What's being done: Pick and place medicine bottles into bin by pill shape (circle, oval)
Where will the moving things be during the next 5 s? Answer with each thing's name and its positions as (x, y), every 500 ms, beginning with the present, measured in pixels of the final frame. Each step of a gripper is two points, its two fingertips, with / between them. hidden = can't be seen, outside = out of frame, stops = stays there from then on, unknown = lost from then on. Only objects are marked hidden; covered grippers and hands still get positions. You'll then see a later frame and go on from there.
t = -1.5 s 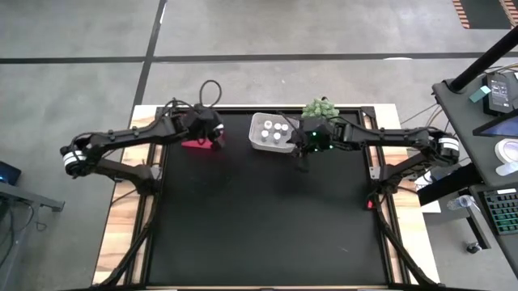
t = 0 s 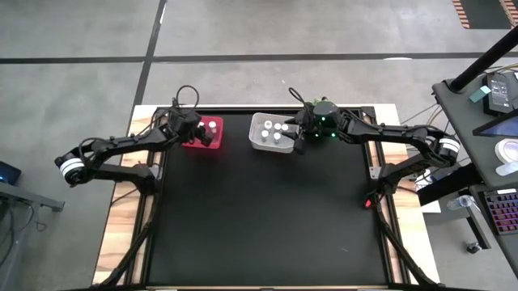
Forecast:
left gripper: (204, 125)/(202, 131) (206, 127)/(203, 133) (208, 127)/(205, 133) (209, 127)/(206, 134) (209, 125)/(206, 135) (207, 127)/(204, 138) (200, 136)/(198, 143) (193, 145)/(192, 148) (196, 151)/(195, 153) (199, 156)/(199, 159) (201, 159)/(201, 162)
right gripper: (280, 133)/(284, 121) (280, 133)/(284, 121) (280, 133)/(284, 122) (281, 132)/(284, 120) (281, 129)/(284, 117) (288, 132)/(290, 119) (304, 144)/(306, 130) (320, 156)/(321, 141) (327, 165)/(327, 152) (334, 174)/(332, 163) (338, 179)/(335, 170)

